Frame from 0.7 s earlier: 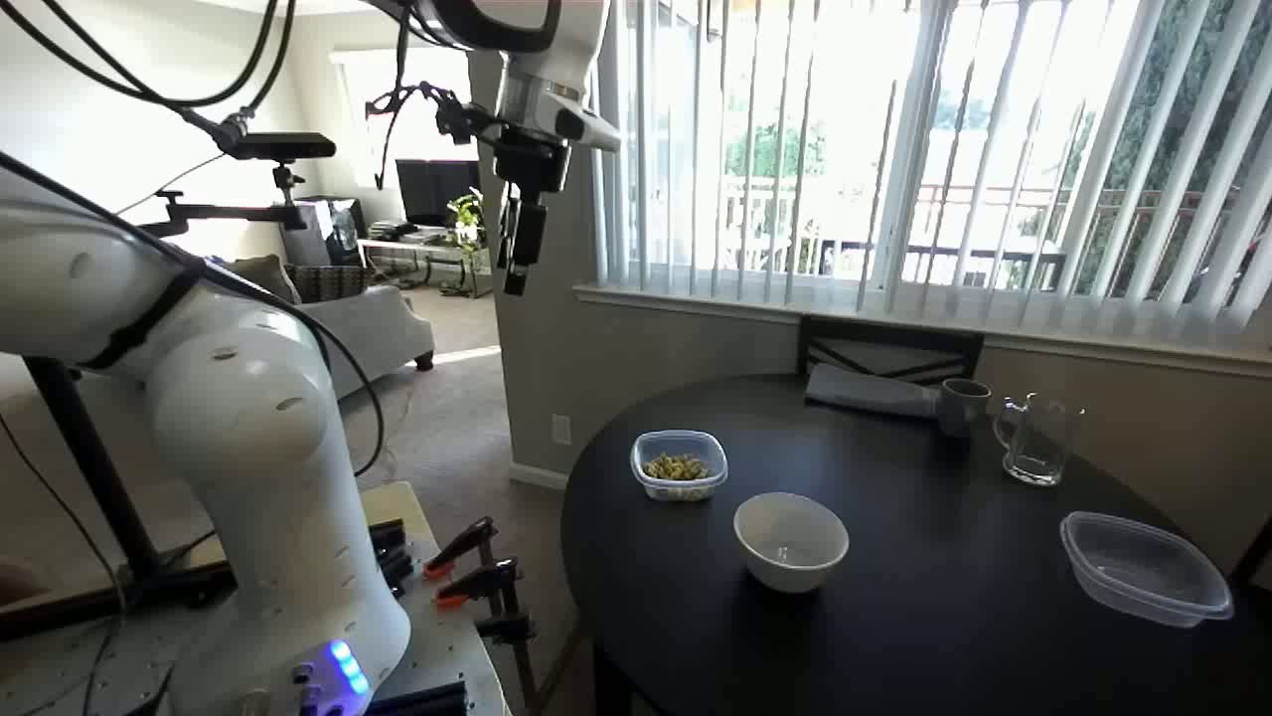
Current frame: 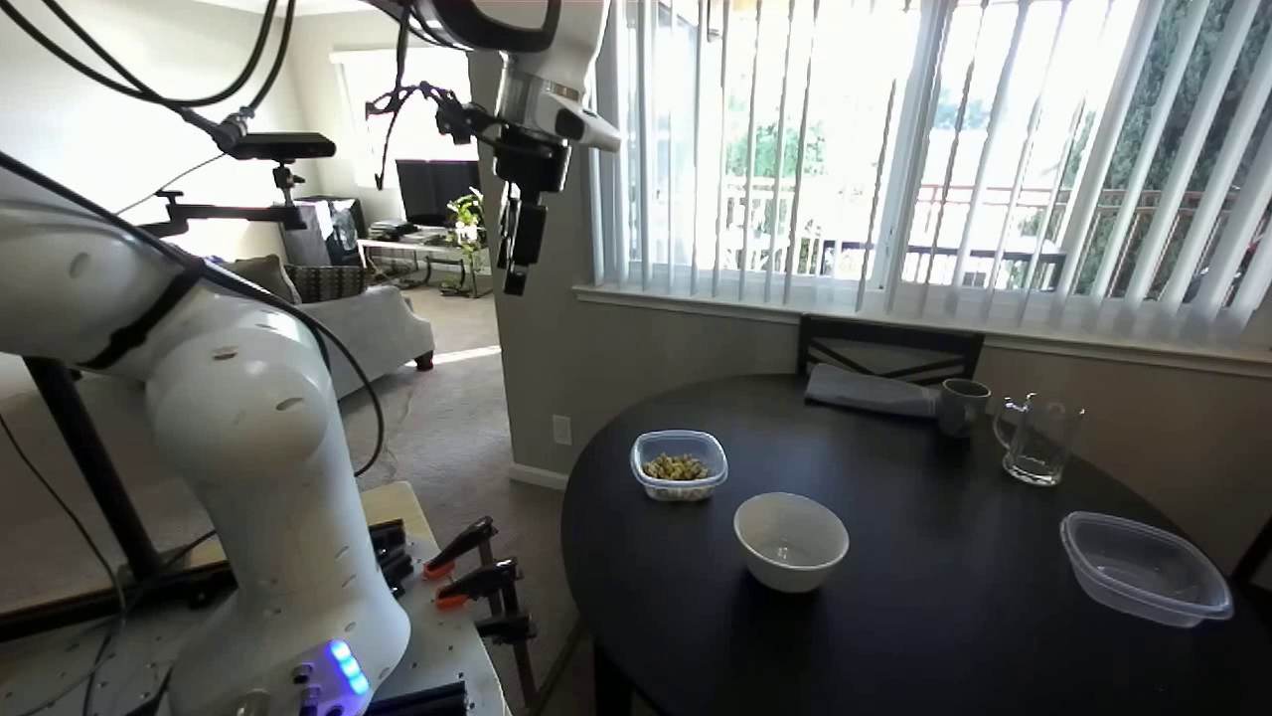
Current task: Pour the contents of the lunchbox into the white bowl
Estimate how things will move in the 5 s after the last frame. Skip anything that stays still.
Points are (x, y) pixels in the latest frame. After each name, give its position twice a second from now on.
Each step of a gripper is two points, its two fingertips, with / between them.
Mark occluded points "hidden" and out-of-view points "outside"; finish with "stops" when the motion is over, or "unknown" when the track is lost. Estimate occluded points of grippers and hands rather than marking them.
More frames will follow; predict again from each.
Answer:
small clear plastic lunchbox: (678, 465) (678, 465) (678, 465) (678, 465) (678, 465) (678, 465) (675, 468) (671, 471) (657, 465) (641, 458) (656, 461)
yellow-brown food pieces: (676, 471) (676, 471) (676, 471) (676, 471) (676, 471) (676, 471) (673, 474) (669, 477) (656, 472) (641, 466) (654, 471)
gripper: (512, 294)/(506, 272) (582, 304)/(568, 283) (662, 380)/(651, 349) (648, 470)/(647, 434) (644, 502)/(645, 468) (645, 502)/(646, 468) (653, 514)/(655, 479) (639, 513)/(641, 484) (630, 496)/(630, 484) (629, 480)/(629, 476) (636, 465)/(637, 462)

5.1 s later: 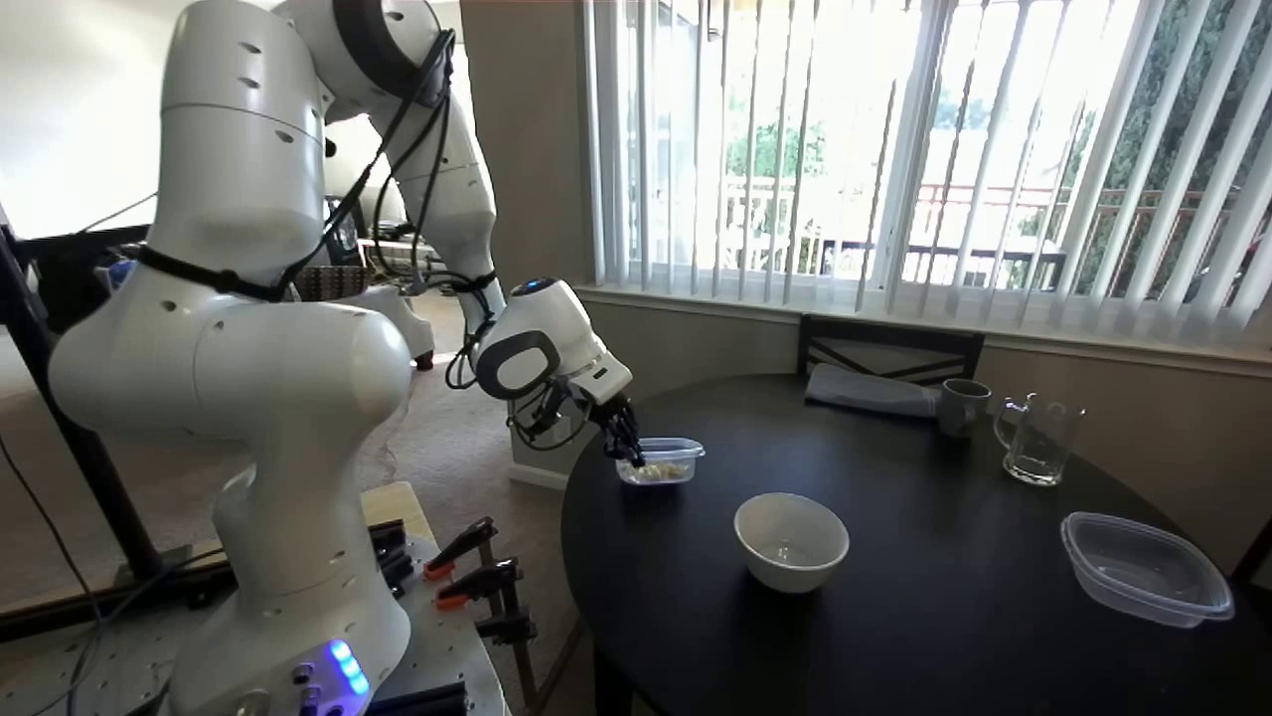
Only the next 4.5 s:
small clear plastic lunchbox: (658, 461) (689, 460) (716, 448) (754, 436) (789, 472) (804, 499) (807, 480) (806, 473) (805, 465) (805, 461)
yellow-brown food pieces: (656, 471) (687, 471) (715, 460) (753, 452) (785, 497) (798, 535) (800, 528) (794, 535) (788, 543) (785, 547)
gripper: (639, 464)/(640, 461) (664, 462)/(665, 459) (688, 451)/(690, 448) (719, 418)/(721, 415) (759, 453)/(762, 452) (765, 476)/(769, 476) (751, 436)/(755, 438) (733, 431)/(737, 434) (752, 420)/(756, 423) (757, 421)/(761, 424)

